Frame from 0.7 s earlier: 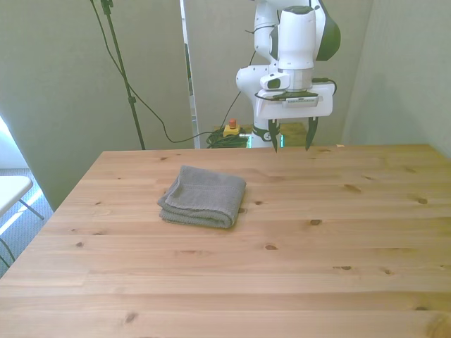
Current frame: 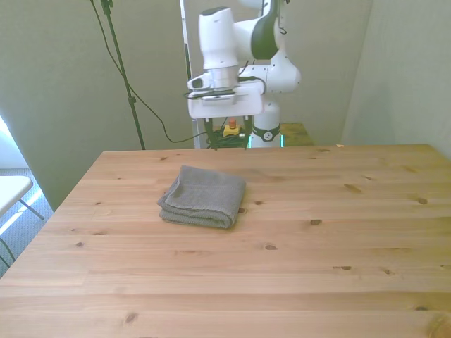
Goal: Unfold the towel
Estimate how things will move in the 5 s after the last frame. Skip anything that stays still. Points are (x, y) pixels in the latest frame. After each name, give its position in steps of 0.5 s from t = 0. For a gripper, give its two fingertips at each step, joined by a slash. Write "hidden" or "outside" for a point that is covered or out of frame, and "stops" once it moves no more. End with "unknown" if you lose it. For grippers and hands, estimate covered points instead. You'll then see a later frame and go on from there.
gray towel: (204, 197) (204, 197) (204, 197) (204, 197) (205, 197) (206, 196) (211, 193) (231, 192) (256, 197) (261, 204) (261, 204)
gripper: (215, 148)/(242, 148) (174, 170)/(197, 169) (175, 173)/(199, 171) (184, 175)/(207, 170) (185, 173)/(205, 168) (190, 168)/(195, 166) (215, 145)/(215, 145) (261, 132)/(261, 132) (297, 146)/(297, 146) (302, 148)/(309, 141) (280, 147)/(305, 139)

